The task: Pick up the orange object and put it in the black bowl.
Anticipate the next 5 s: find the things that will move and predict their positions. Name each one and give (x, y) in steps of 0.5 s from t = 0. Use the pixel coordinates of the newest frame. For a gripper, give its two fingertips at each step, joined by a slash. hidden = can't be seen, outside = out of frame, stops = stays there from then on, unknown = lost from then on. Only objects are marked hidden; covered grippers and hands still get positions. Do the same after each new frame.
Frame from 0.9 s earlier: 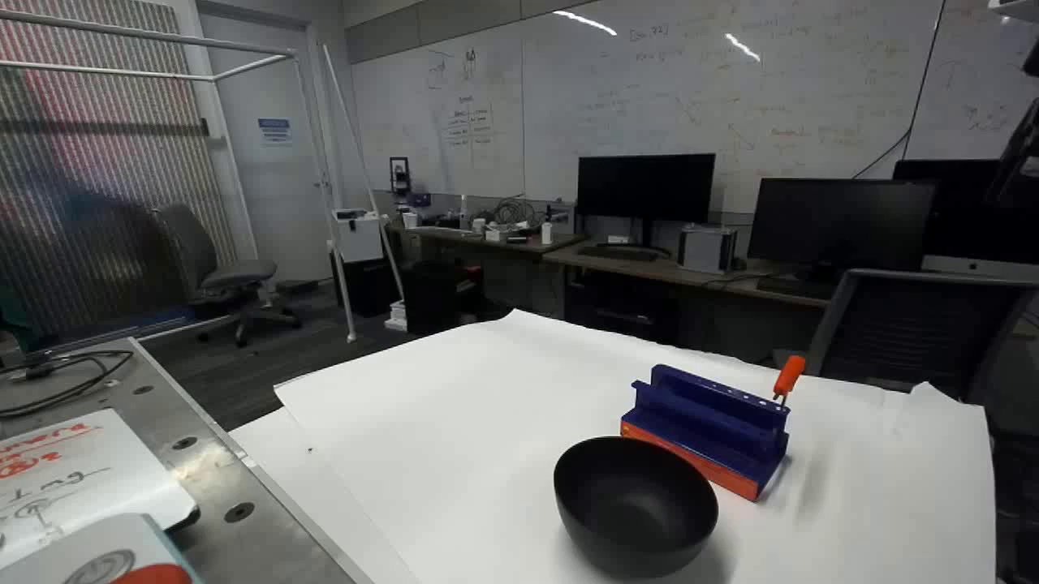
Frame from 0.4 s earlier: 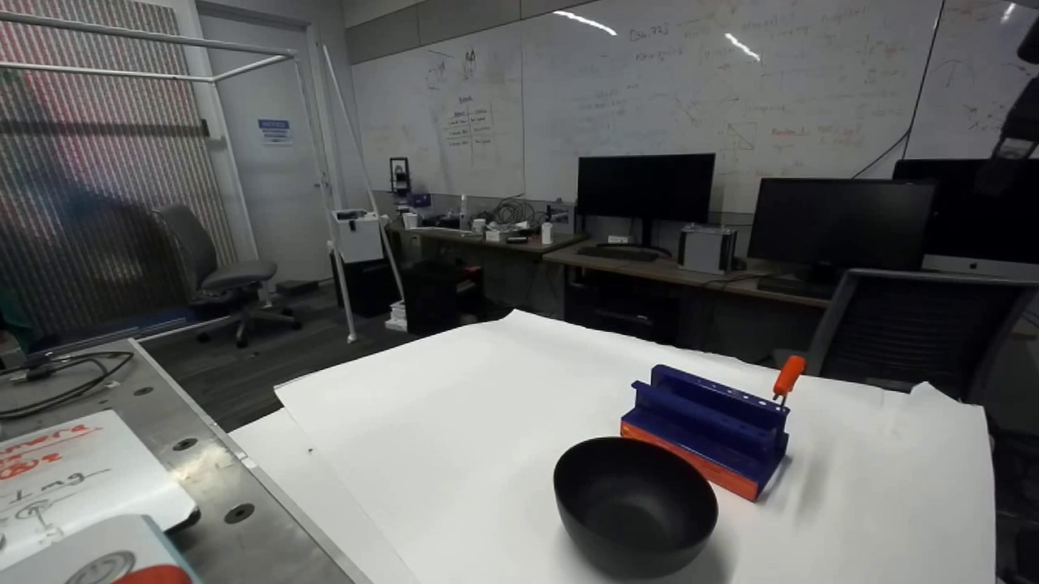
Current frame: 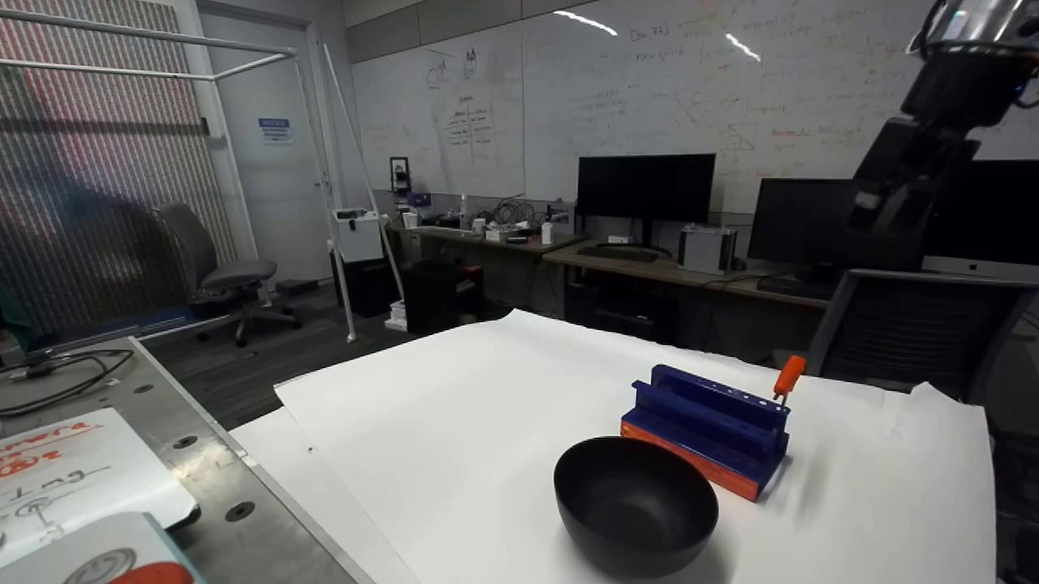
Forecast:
orange T-handle hex key: (784, 393) (784, 393) (784, 393) (788, 393) (792, 394) (792, 393) (799, 387) (808, 338) (798, 313) (765, 375) (724, 435)
gripper: (894, 236)/(855, 236) (873, 306)/(810, 321) (881, 349)/(813, 366) (852, 354)/(783, 364) (844, 373)/(776, 383) (832, 385)/(776, 394) (812, 386)/(794, 389) (814, 339)/(800, 342) (813, 284)/(802, 284) (775, 383)/(769, 382) (727, 438)/(724, 438)

